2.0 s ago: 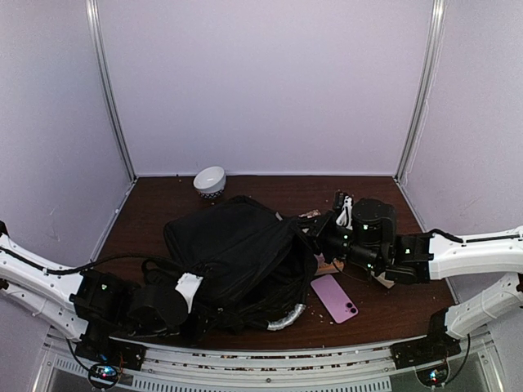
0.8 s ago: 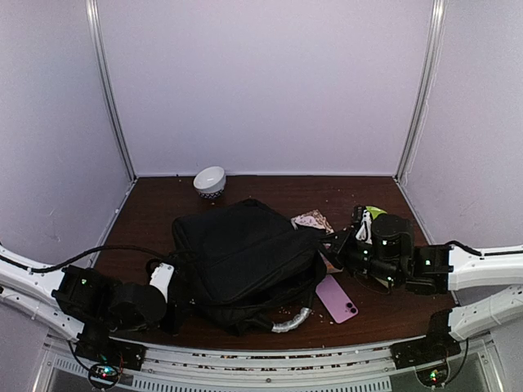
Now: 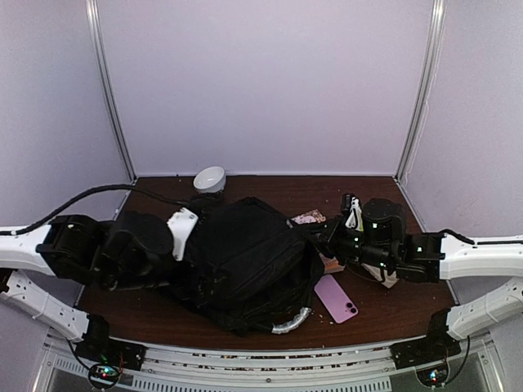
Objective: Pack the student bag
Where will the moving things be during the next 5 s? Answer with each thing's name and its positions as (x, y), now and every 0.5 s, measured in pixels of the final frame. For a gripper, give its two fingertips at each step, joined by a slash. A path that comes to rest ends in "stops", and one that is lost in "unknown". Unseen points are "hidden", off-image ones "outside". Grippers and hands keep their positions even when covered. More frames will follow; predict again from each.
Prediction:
black backpack: (245, 264) (241, 264) (235, 265) (220, 262) (205, 259) (196, 254) (191, 248) (180, 246) stops
left gripper: (222, 276)/(221, 281) (257, 260)/(256, 265) (260, 248)/(258, 253) (238, 243)/(236, 248) (216, 238)/(214, 242) (213, 230)/(212, 235) (214, 219)/(212, 224) (197, 216)/(195, 221) (195, 219)/(193, 224) (199, 222)/(197, 227) (199, 222)/(197, 227)
right gripper: (302, 228)/(302, 233) (294, 223)/(294, 228) (287, 222)/(287, 227) (272, 227)/(272, 234) (257, 233)/(257, 240) (252, 227)/(254, 236) (285, 228)/(288, 240) (340, 232)/(342, 245) (371, 237)/(369, 250) (383, 248)/(380, 260) (378, 252)/(373, 267)

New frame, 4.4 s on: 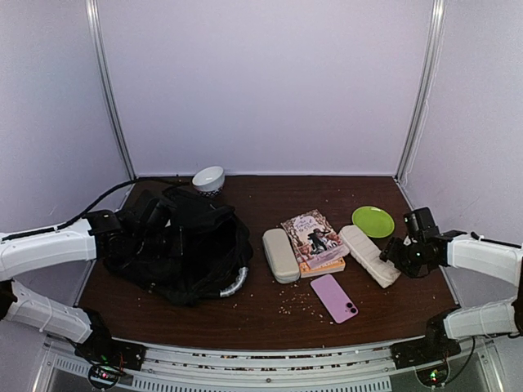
black backpack: (179, 245) (179, 245) (179, 246) (179, 246) (179, 246) (179, 246) (182, 244) (185, 245) (187, 246) stops
cream quilted pencil case: (369, 256) (365, 254) (361, 253) (355, 251) (329, 239) (298, 230) (243, 246) (231, 240) (227, 236) stops
left gripper: (199, 222)/(197, 227) (199, 222)/(197, 227) (199, 223)/(197, 228) (199, 223)/(197, 228) (198, 220)/(197, 225) (198, 217)/(196, 221) (197, 212)/(196, 217) (201, 216)/(199, 220) (207, 220)/(206, 224) (214, 223)/(213, 228) (217, 222)/(215, 227)
right gripper: (384, 247)/(381, 259) (379, 251)/(374, 266) (374, 255)/(368, 272) (368, 257)/(360, 277) (353, 248)/(343, 267) (332, 242)/(321, 260) (274, 249)/(267, 269) (257, 239)/(253, 260) (251, 233)/(246, 254) (257, 233)/(248, 249) (259, 231)/(249, 240)

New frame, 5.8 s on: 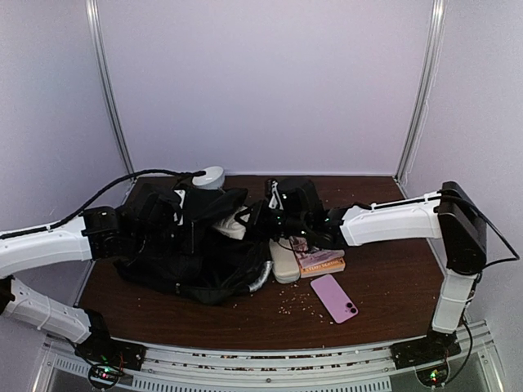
black backpack: (194, 247) (196, 247) (194, 246) (191, 247) (179, 245) stops
cream quilted pencil case: (216, 219) (202, 218) (196, 217) (193, 224) (181, 223) (175, 230) (176, 230) (176, 230) (183, 228) (182, 227) (179, 226)
beige glasses case: (281, 256) (281, 256) (281, 256) (281, 256) (281, 256) (280, 256) (279, 257) (278, 262) (279, 277) (279, 276) (282, 271)
left gripper: (213, 215)/(212, 220) (211, 215)/(209, 220) (206, 215)/(205, 220) (206, 215)/(204, 220) (192, 213)/(190, 218) (183, 222)/(182, 227) (186, 224)/(184, 229) (187, 224)/(185, 229) (201, 220)/(199, 225) (197, 219)/(195, 224) (191, 215)/(190, 220)
right gripper: (245, 211)/(236, 217) (232, 214)/(227, 222) (232, 209)/(229, 217) (246, 205)/(246, 216) (282, 227)/(283, 237) (280, 255)/(277, 274) (275, 259)/(274, 280) (286, 263)/(278, 284) (295, 279)/(285, 297) (288, 280)/(279, 301) (299, 278)/(289, 299)

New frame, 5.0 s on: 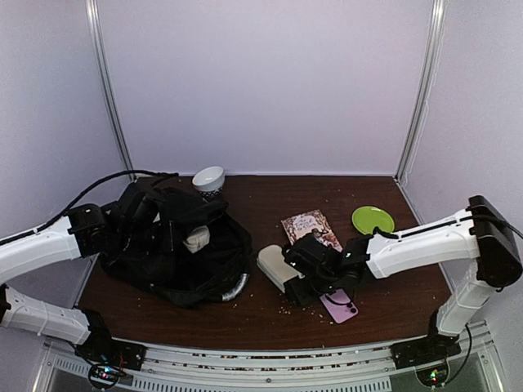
beige glasses case: (282, 271) (243, 264) (208, 269) (208, 262) (210, 258) (187, 270) (186, 270) (188, 272) (181, 269) (176, 267) hidden
right gripper: (299, 278)/(289, 299) (268, 268)/(256, 290) (224, 269)/(214, 292) (221, 261)/(214, 283) (222, 257)/(216, 278) (197, 270)/(191, 288) (196, 266)/(190, 286) (205, 255)/(204, 270) (200, 260)/(197, 274) (209, 262)/(206, 275) (249, 258)/(246, 269)

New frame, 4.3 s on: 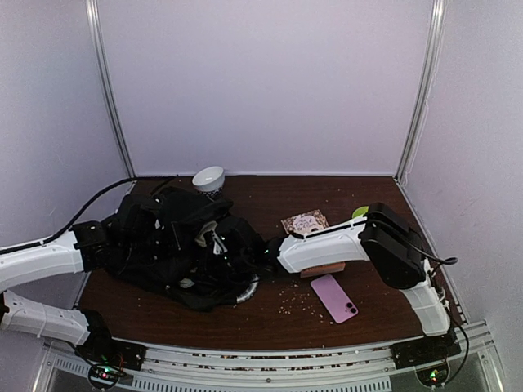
pink illustrated book: (313, 238) (313, 238) (313, 238) (313, 238) (313, 238) (312, 238) (312, 239) (312, 240) (312, 241) (312, 242) (319, 246)
right gripper: (196, 264)/(192, 277) (236, 260)/(232, 271) (276, 256)/(273, 265) (316, 252)/(313, 260) (339, 244)/(337, 250) (338, 242)/(335, 247) (342, 244)/(339, 249) (342, 242)/(339, 247) (336, 237)/(333, 243) (339, 249)/(337, 255) (348, 256)/(346, 262)

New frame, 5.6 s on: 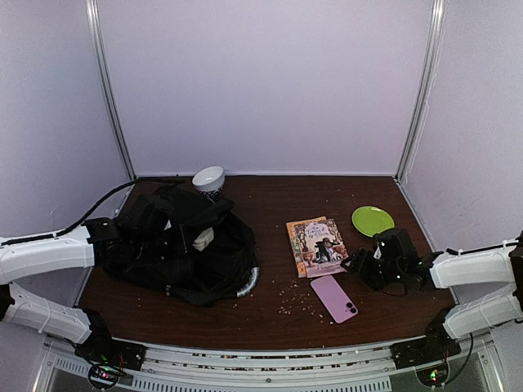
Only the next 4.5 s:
pink illustrated book: (322, 247) (322, 247) (324, 248) (335, 232) (295, 247) (272, 251) (258, 238) (241, 248) (225, 248) (206, 247)
left gripper: (200, 219)/(199, 224) (200, 219)/(199, 224) (200, 220)/(199, 225) (200, 219)/(198, 223) (193, 215)/(191, 220) (187, 213)/(185, 218) (194, 214)/(192, 219) (195, 212)/(193, 217) (192, 211)/(190, 216) (188, 211)/(187, 216)
right gripper: (345, 260)/(342, 265) (340, 260)/(338, 265) (342, 262)/(341, 267) (352, 242)/(352, 245) (318, 250)/(318, 253) (286, 250)/(286, 253) (295, 241)/(295, 245) (274, 247)/(274, 250) (253, 244)/(253, 247) (232, 243)/(232, 247)

